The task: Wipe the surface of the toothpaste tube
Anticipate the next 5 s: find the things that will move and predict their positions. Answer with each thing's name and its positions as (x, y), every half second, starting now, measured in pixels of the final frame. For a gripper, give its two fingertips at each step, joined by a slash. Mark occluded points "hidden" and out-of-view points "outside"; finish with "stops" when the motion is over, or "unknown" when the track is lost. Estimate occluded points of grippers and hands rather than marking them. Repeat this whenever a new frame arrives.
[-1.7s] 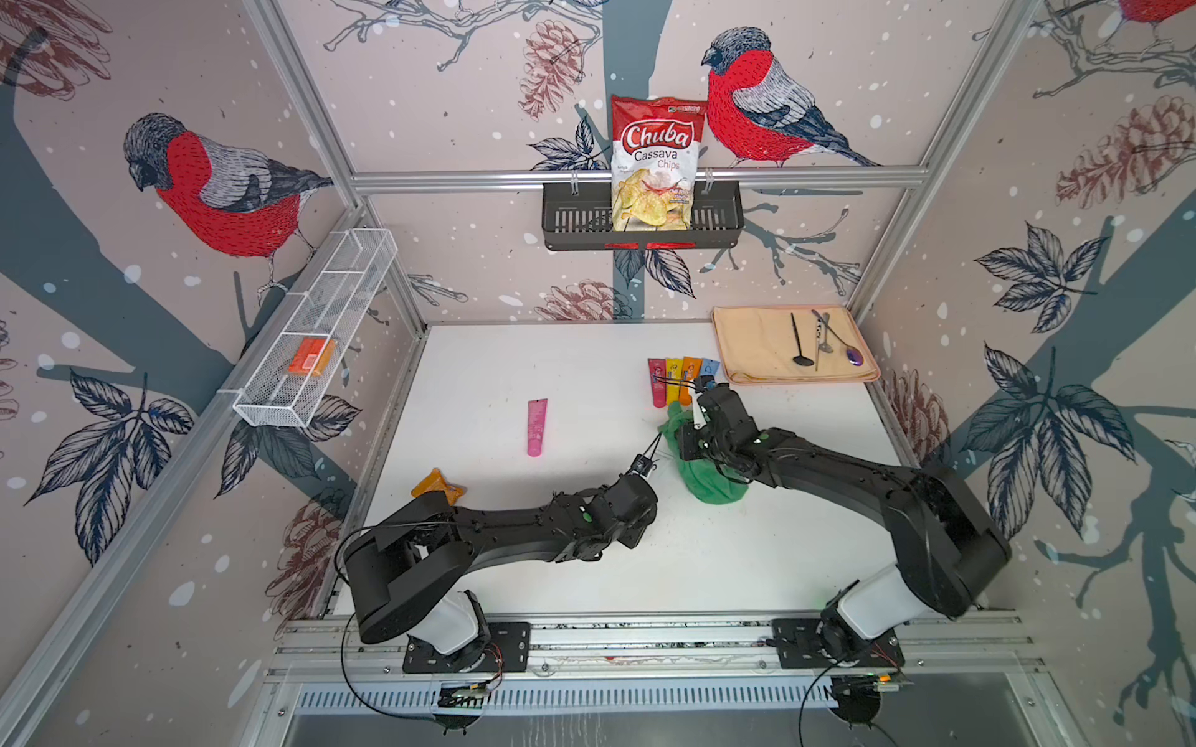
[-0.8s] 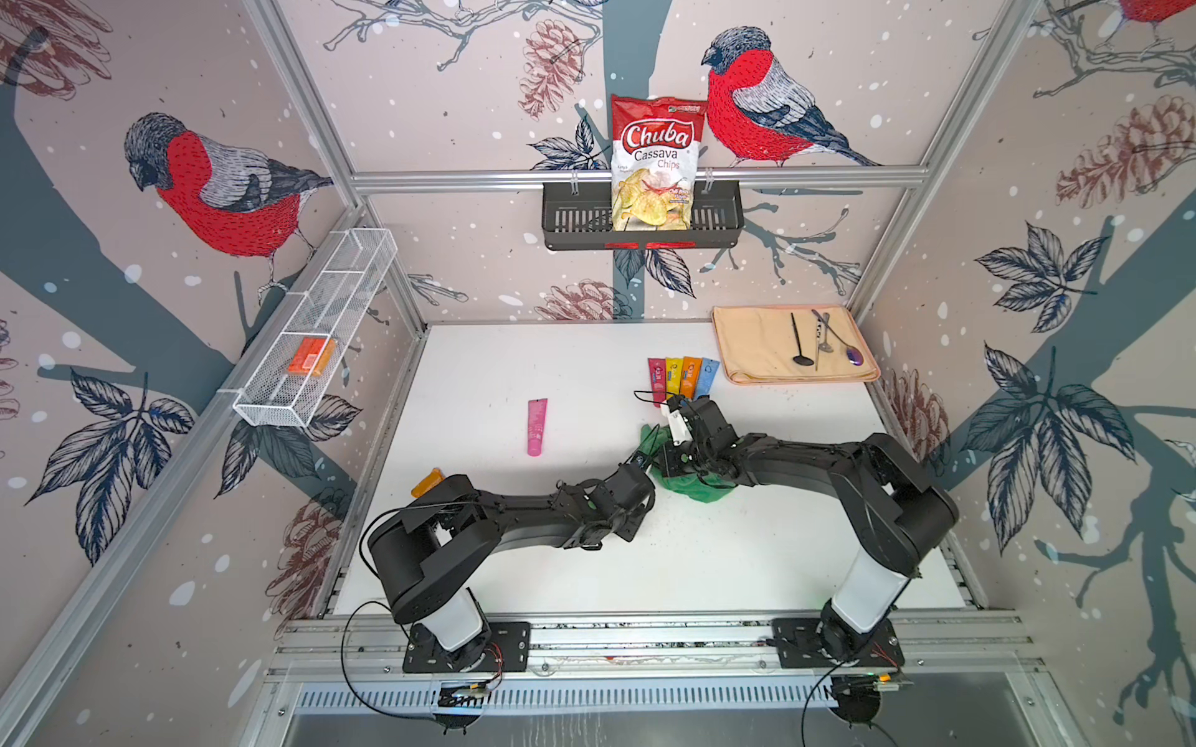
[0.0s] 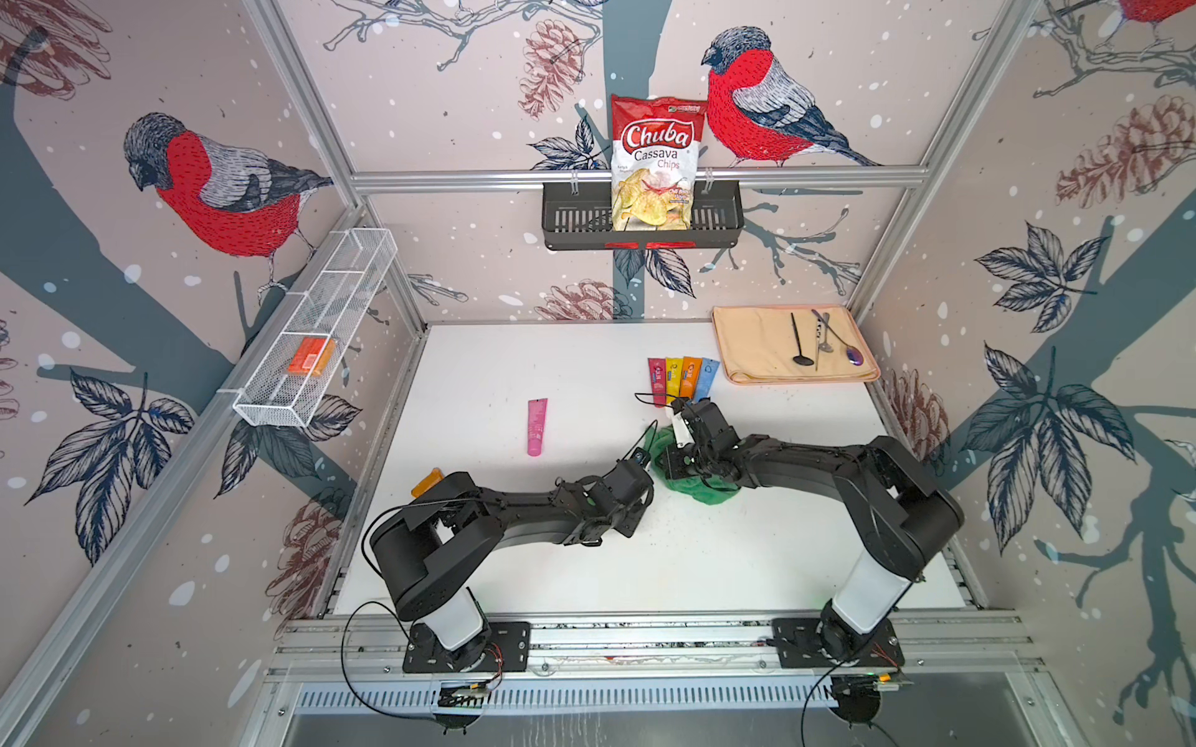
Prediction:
robot's right gripper: (655, 463)/(658, 462) (632, 471)/(635, 471) (661, 449)/(664, 449) (630, 475)/(633, 475) (657, 451)/(660, 451) (631, 479)/(634, 479) (646, 459)/(649, 459) (630, 477)/(633, 476) (629, 477)/(632, 476) (651, 457)/(654, 456) (632, 481)/(635, 481)

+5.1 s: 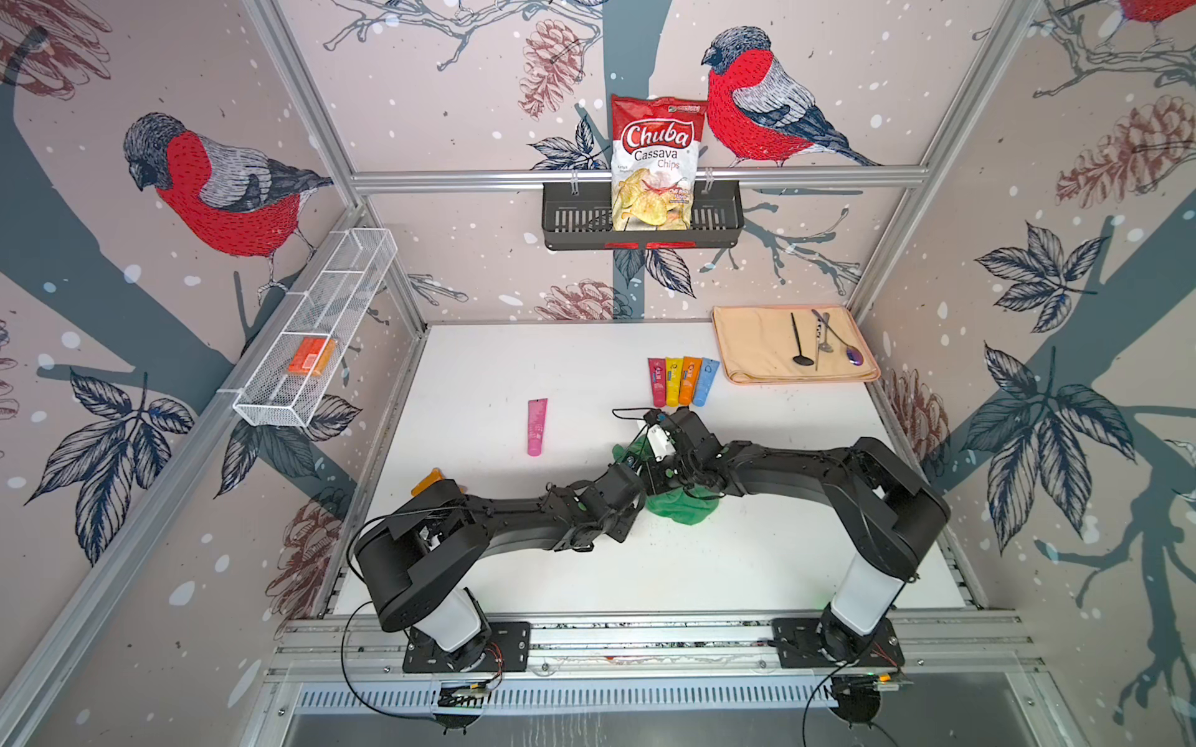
green cloth: (671, 482) (684, 472) (678, 482) (686, 482) (703, 479) (717, 480) stops
robot's left gripper: (617, 504)/(626, 510) (616, 504)/(626, 510) (617, 506)/(626, 512) (612, 504)/(622, 510) (617, 505)/(626, 511) (631, 477)/(666, 495) (609, 505)/(635, 508) (619, 513)/(636, 515) (622, 512)/(632, 513) (603, 476)/(613, 478) (587, 466)/(610, 472)
robot's right gripper: (630, 482)/(633, 481) (658, 455)/(661, 454) (635, 484)/(638, 483) (633, 481)/(636, 480) (679, 457)/(683, 457) (689, 458)/(693, 458) (703, 460)/(707, 460) (696, 456)/(700, 456) stops

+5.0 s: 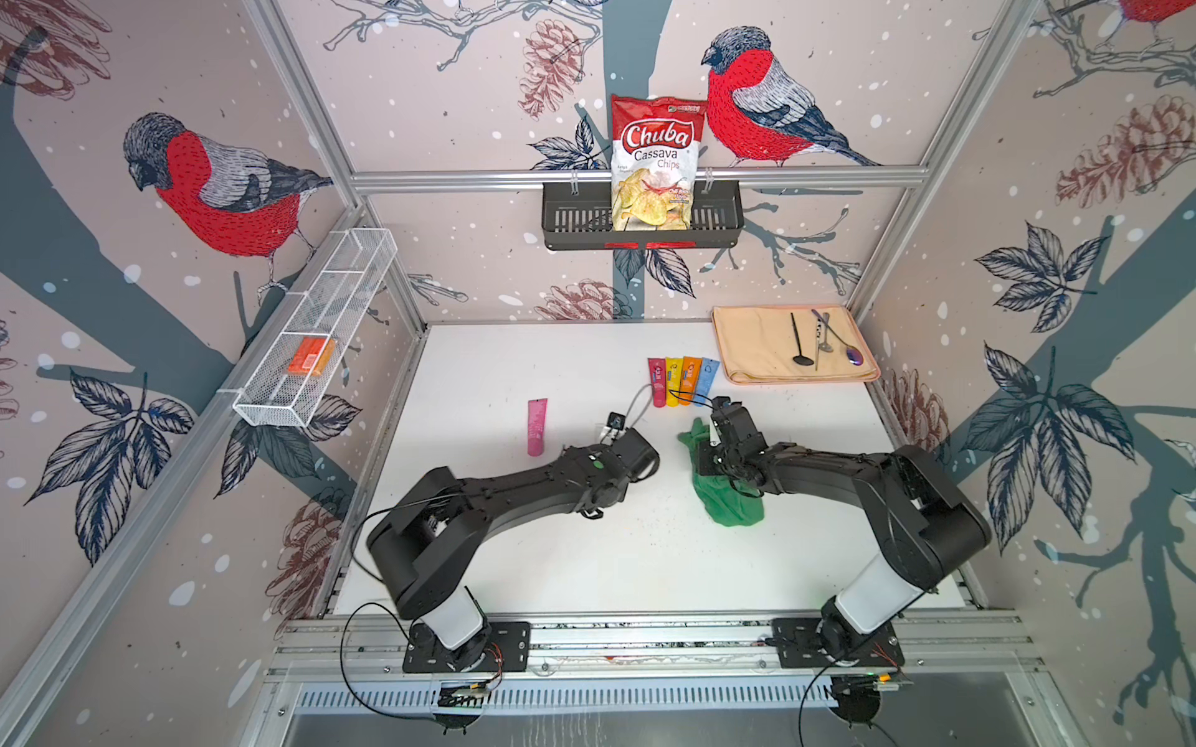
white tube with orange cap: hidden hidden hidden (605, 458) (603, 454) (592, 454) (576, 457) (561, 459) (590, 469) (618, 478) (618, 477)
robot's left gripper: (587, 466)/(610, 472) (594, 468)/(618, 467) (597, 474)/(616, 472) (599, 469)/(606, 468) (599, 453)/(607, 456) (589, 468)/(600, 474) (550, 452)/(575, 453) (540, 469)/(562, 465) (586, 473)/(596, 474) (599, 477)/(624, 482) (614, 484)/(629, 485)

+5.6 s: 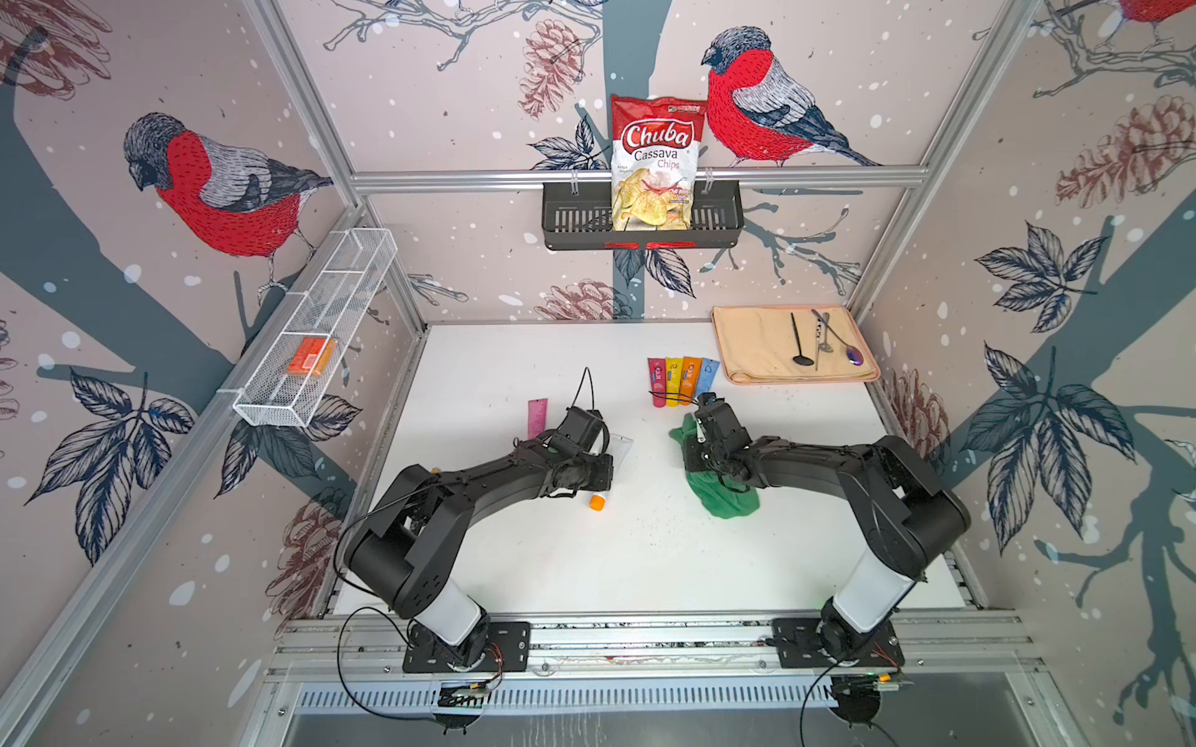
green cloth: (718, 471) (718, 471) (718, 471) (716, 469) (714, 467) (718, 473) (716, 480) (696, 480) (680, 478) (681, 477) (670, 478)
white tube with orange cap: (609, 472) hidden hidden hidden hidden hidden (625, 480) (634, 486) hidden hidden hidden
robot's left gripper: (605, 476)/(610, 476) (569, 459)/(575, 461) (574, 460)/(584, 464) (511, 469)/(539, 467) (517, 478)/(543, 472) (551, 477)/(562, 476) (609, 503)/(630, 511) stops
robot's right gripper: (686, 452)/(690, 452) (686, 453)/(690, 452) (686, 453)/(690, 452) (684, 452)/(688, 451) (684, 451)/(687, 451) (686, 454)/(689, 453) (693, 459)/(697, 459) (652, 461)/(656, 460) (630, 471)/(633, 470) (654, 455)/(658, 455) (632, 472)/(634, 472)

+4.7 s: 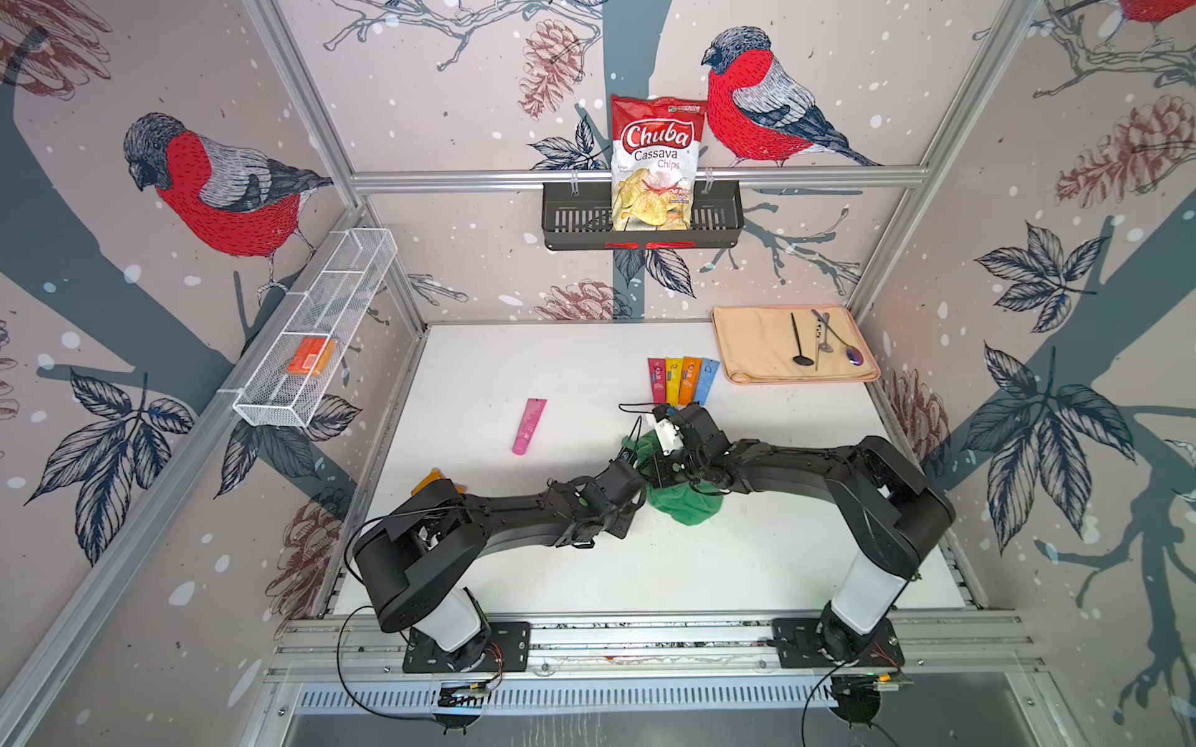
green cloth: (678, 482) (663, 474) (675, 476) (693, 475) (711, 477) (718, 478) (718, 478) (718, 478) (723, 477) (735, 475) (735, 474)
robot's left gripper: (613, 502)/(624, 507) (609, 497)/(620, 502) (616, 499)/(626, 505) (610, 496)/(621, 501) (571, 474)/(582, 476) (538, 445)/(548, 446) (534, 440)/(545, 440) (524, 442)/(543, 443) (544, 414)/(580, 416) (621, 385)/(652, 385) (642, 378)/(667, 378)
robot's right gripper: (637, 472)/(639, 472) (630, 459)/(632, 459) (638, 460)/(641, 460) (634, 462)/(636, 461) (702, 450)/(705, 451) (707, 450)/(710, 450) (704, 450)/(707, 450) (704, 450)/(707, 450) (726, 448)/(729, 448) (751, 440)/(754, 441) (747, 441)/(751, 442)

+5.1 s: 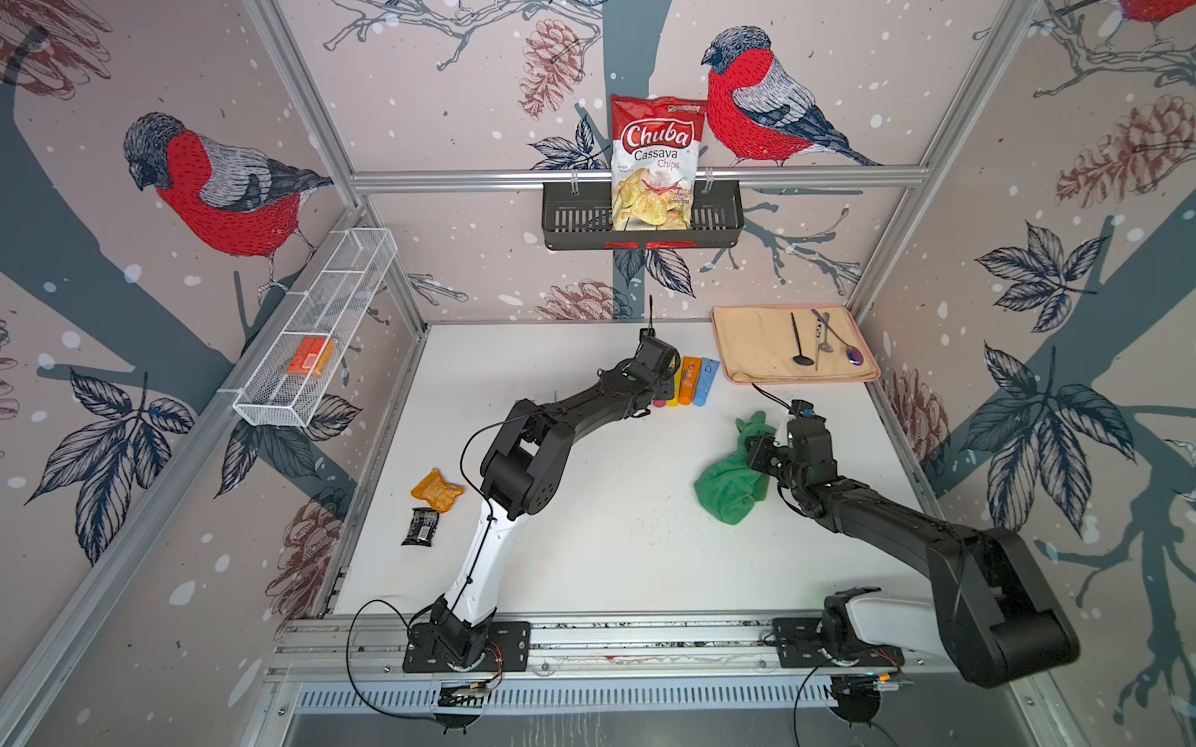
green cloth: (734, 474) (734, 474) (734, 474) (734, 474) (734, 474) (724, 472) (714, 470) (706, 473) (694, 481) (678, 487) (669, 491)
crimson tube: (658, 381) hidden hidden hidden hidden hidden hidden (653, 498) hidden hidden hidden
robot's left gripper: (643, 379)/(668, 379) (646, 386)/(665, 387) (639, 392)/(658, 393) (635, 395)/(646, 396) (619, 422)/(630, 424) (635, 493)/(646, 500) (622, 508)/(651, 528) (610, 515)/(631, 529) (622, 520)/(636, 529) stops
robot's right gripper: (747, 441)/(750, 442) (745, 440)/(748, 441) (745, 440)/(748, 441) (744, 440)/(747, 441) (743, 440)/(747, 441) (740, 439)/(744, 440) (728, 436)/(732, 436) (695, 442)/(698, 442) (672, 468)/(675, 467) (637, 502)/(639, 501) (641, 483)/(644, 483)

